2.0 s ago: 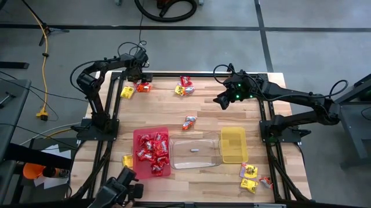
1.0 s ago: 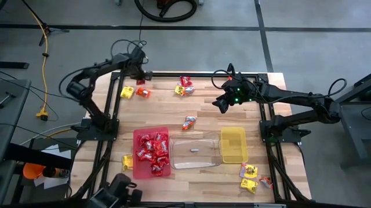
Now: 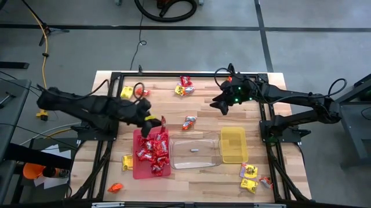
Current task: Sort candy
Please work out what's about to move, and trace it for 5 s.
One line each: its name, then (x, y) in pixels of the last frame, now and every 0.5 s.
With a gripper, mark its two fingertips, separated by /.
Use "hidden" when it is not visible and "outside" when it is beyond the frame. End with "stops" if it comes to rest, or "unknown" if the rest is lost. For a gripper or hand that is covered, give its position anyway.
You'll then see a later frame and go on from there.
red candy packet: (163, 124) (152, 142) (150, 146) (149, 151) stops
red candy packet: (185, 81) (185, 81) (185, 81) (185, 81) (185, 81) (185, 81) (185, 81) (185, 80) (183, 80) (176, 90) (169, 100)
robot's left gripper: (162, 124)/(162, 124) (150, 142)/(150, 142) (147, 148)/(147, 150) (162, 121)/(163, 127) (161, 93)/(165, 96) (160, 97)/(164, 101) (157, 99)/(160, 103) (157, 99)/(160, 103) (150, 90)/(153, 95) (154, 87)/(157, 93) (162, 98)/(163, 103)
robot's right gripper: (210, 105)/(212, 101) (202, 109)/(204, 107) (201, 115)/(203, 113) (204, 104)/(207, 103) (194, 87)/(199, 85) (182, 80)/(188, 78) (184, 84)/(190, 82) (186, 82)/(191, 81) (188, 75)/(188, 74) (177, 89)/(177, 89) (173, 102)/(173, 102)

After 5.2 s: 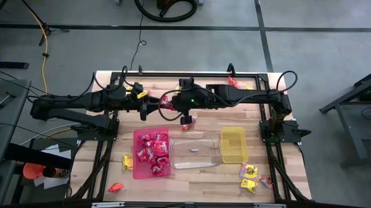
red candy packet: (166, 103) (165, 102) (159, 110) (153, 120) (154, 131) (155, 142) (158, 148) stops
robot's left gripper: (162, 101)/(163, 105) (164, 103)/(165, 106) (163, 104)/(163, 104) (144, 127)/(144, 127) (144, 150)/(144, 150) (144, 148)/(145, 152) (158, 125)/(161, 128) (163, 124)/(166, 127) (164, 124)/(167, 129) (164, 123)/(167, 128) (156, 107)/(158, 112)
robot's right gripper: (172, 102)/(172, 102) (169, 101)/(169, 101) (170, 103)/(170, 99) (191, 96)/(193, 86) (205, 105)/(209, 96) (223, 112)/(228, 103) (239, 144)/(242, 138) (249, 177)/(255, 172) (247, 172)/(255, 168) (248, 172)/(253, 169) (247, 168)/(247, 168)

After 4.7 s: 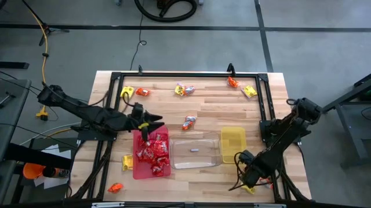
yellow candy packet: hidden (221, 156) (204, 152) (199, 158) (199, 160) stops
yellow candy packet: (127, 92) (127, 92) (127, 92) (127, 92) (127, 92) (127, 92) hidden hidden hidden hidden (168, 110)
robot's left gripper: (162, 118)/(164, 123) (154, 104)/(157, 110) (155, 105)/(158, 110) (156, 106)/(158, 111) (156, 86)/(161, 91) (125, 88)/(132, 92) (126, 94)/(132, 98) (126, 94)/(131, 98) (128, 97)/(129, 97) (141, 93)/(141, 93) (167, 123)/(167, 123)
robot's right gripper: (252, 170)/(253, 170) (228, 158)/(228, 157) (198, 148)/(198, 148) (198, 151)/(199, 146) (197, 139)/(198, 132) (197, 130)/(198, 123) (197, 130)/(199, 123) (196, 128)/(199, 121) (196, 128)/(199, 120) (195, 131)/(196, 123) (207, 128)/(207, 120)

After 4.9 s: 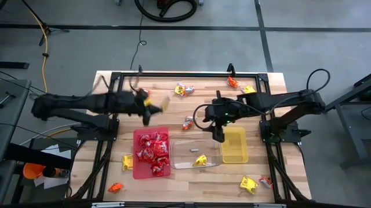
yellow candy packet: (165, 104) (178, 135) (181, 153) (181, 156) stops
yellow candy packet: (249, 92) (249, 92) (249, 92) (249, 92) (249, 92) (249, 92) (249, 92) (249, 92) (243, 91) (227, 93) (209, 113)
robot's left gripper: (163, 111)/(163, 111) (177, 155)/(177, 155) (179, 149)/(179, 152) (176, 126)/(175, 134) (160, 99)/(162, 107) (164, 105)/(166, 112) (164, 105)/(165, 112) (163, 103)/(165, 110) (161, 101)/(163, 108) (153, 92)/(155, 99) (164, 106)/(165, 114)
robot's right gripper: (203, 130)/(203, 122) (213, 124)/(214, 116) (213, 124)/(214, 116) (212, 118)/(214, 111) (213, 110)/(217, 103) (235, 86)/(241, 82) (243, 88)/(248, 84) (245, 95)/(251, 92) (245, 99)/(245, 99) (227, 96)/(227, 96) (211, 121)/(211, 121)

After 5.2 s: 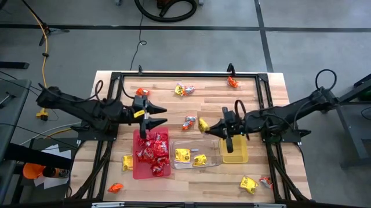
yellow candy packet: (203, 125) (200, 133) (197, 150) stops
yellow candy packet: (128, 162) (128, 162) (128, 162) (128, 162) (128, 162) (128, 162) (128, 162) (128, 162) (128, 162) (128, 164) (118, 177)
robot's left gripper: (167, 111)/(168, 119) (168, 110)/(169, 118) (168, 111)/(169, 119) (168, 111)/(169, 120) (167, 110)/(168, 120) (167, 109)/(168, 119) (155, 124)/(157, 131) (126, 154)/(127, 163) (125, 161)/(124, 170) (125, 159)/(125, 167) (114, 177)/(114, 178)
robot's right gripper: (205, 131)/(205, 131) (204, 139)/(204, 139) (201, 155)/(201, 153) (199, 151)/(199, 143) (190, 130)/(190, 121) (201, 121)/(202, 113) (203, 122)/(204, 115) stops

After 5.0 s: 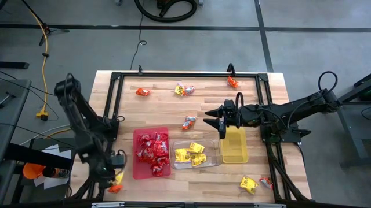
yellow candy packet: (118, 177) (155, 133) (176, 133) (185, 135) (186, 139) (186, 143) stops
robot's left gripper: (114, 177)/(114, 178) (154, 134)/(154, 134) (183, 128)/(183, 128) (184, 136)/(184, 136) (184, 134)/(184, 136) (184, 130)/(184, 139) (177, 91)/(182, 98) (165, 89)/(172, 92) (172, 90)/(178, 93) (174, 89)/(181, 90) (171, 92)/(178, 93)
robot's right gripper: (203, 120)/(205, 114) (203, 120)/(203, 114) (206, 126)/(204, 119) (206, 127)/(204, 120) (206, 127)/(204, 120) (205, 125)/(205, 118) (204, 121)/(204, 114) (202, 110)/(203, 103) (202, 99)/(203, 95) (201, 103)/(203, 97) (201, 103)/(203, 98)

